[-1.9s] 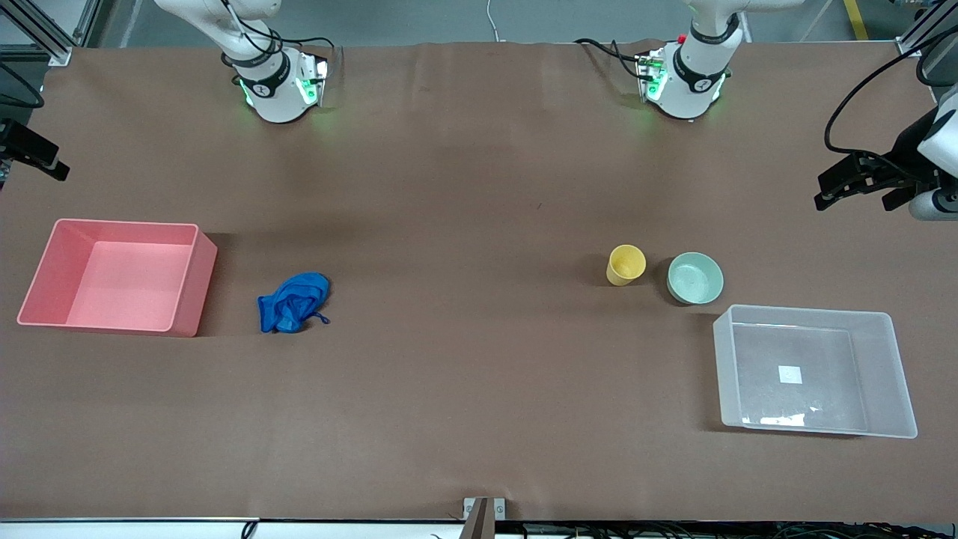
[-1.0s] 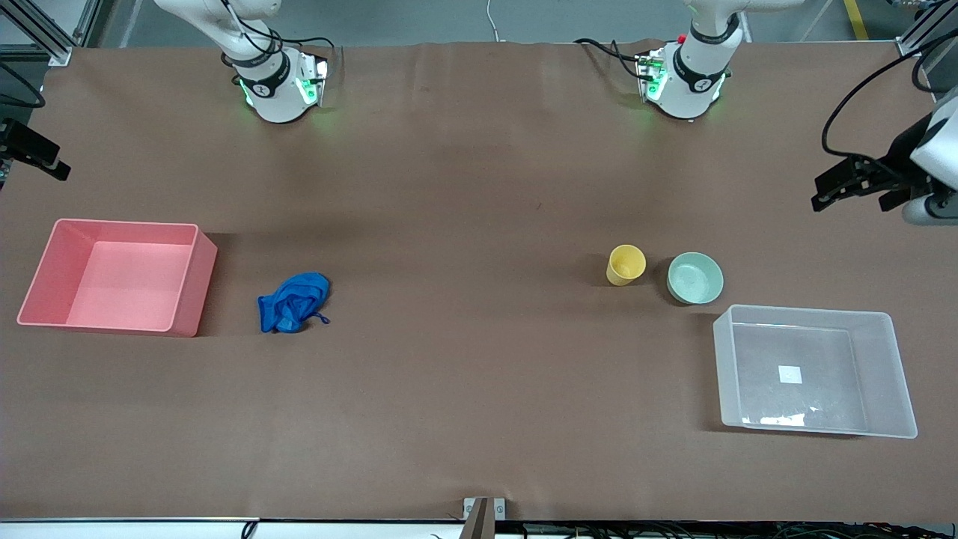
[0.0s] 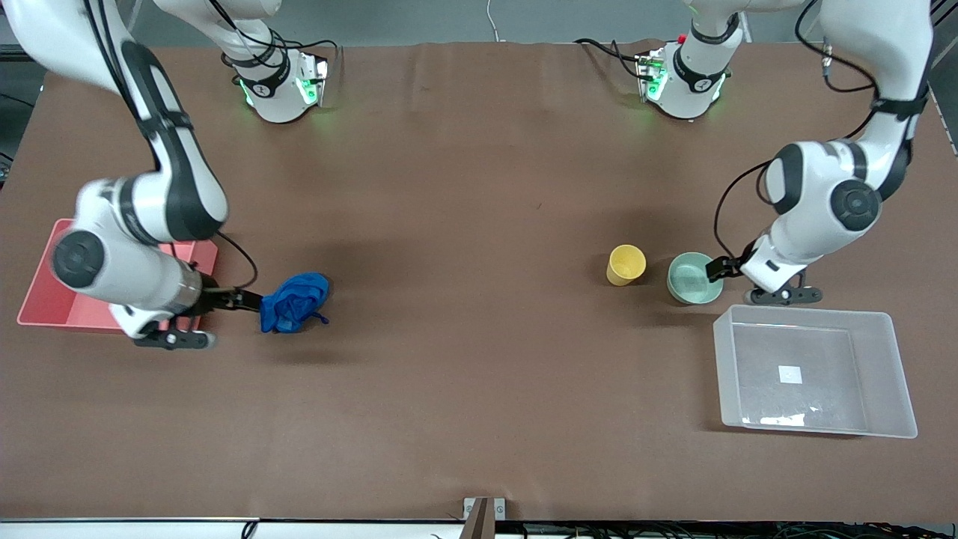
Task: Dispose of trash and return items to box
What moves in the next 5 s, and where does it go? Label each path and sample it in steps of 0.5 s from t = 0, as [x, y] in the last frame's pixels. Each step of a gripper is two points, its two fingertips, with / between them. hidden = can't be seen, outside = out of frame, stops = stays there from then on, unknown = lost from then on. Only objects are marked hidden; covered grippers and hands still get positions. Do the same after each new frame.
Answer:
blue cloth: [295, 302] [295, 302] [296, 302] [297, 301] [299, 297] [187, 257] [80, 261] [99, 271] [132, 281] [157, 289] [157, 289]
mint green bowl: [695, 279] [695, 279] [716, 286] [753, 299] [783, 347] [776, 368] [769, 368] stops
robot's left gripper: [711, 280]/[751, 279] [698, 289]/[723, 288] [713, 288]/[715, 288] [754, 281]/[756, 281] [805, 350]/[807, 350] [796, 372]/[798, 372] [784, 361]/[796, 361] [814, 337]/[859, 337] [732, 271]/[776, 275] [652, 262]/[691, 265] [628, 263]/[654, 267]
robot's right gripper: [214, 306]/[257, 307] [256, 311]/[295, 310] [262, 306]/[298, 305] [275, 307]/[294, 307] [281, 303]/[287, 304] [161, 268]/[169, 269] [37, 271]/[45, 270] [118, 283]/[125, 282] [117, 287]/[147, 282] [49, 266]/[101, 264] [33, 219]/[93, 222]

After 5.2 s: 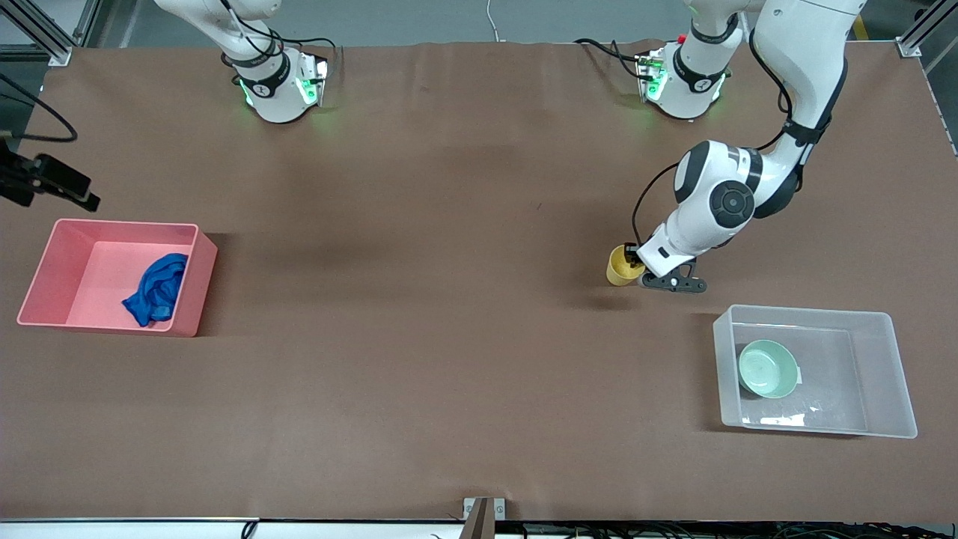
yellow cup: [626, 265] [633, 267] [722, 312] [784, 349] [783, 351] [779, 352] stops
robot's left gripper: [631, 264]/[646, 266] [643, 270]/[644, 270] [730, 312]/[732, 312] [807, 357]/[809, 357] [797, 353]/[799, 354] [792, 356]/[814, 359] [833, 334]/[884, 337] [826, 244]/[885, 243] [834, 208]/[898, 209] [826, 204]/[889, 203] [821, 199]/[886, 198]
robot's right gripper: [32, 201]/[93, 205] [1, 168]/[66, 174] outside/[65, 174] [0, 167]/[66, 172] outside/[62, 176] outside/[58, 177] outside/[58, 181] outside/[63, 178] [24, 168]/[89, 169] [8, 175]/[73, 178] outside/[52, 186]

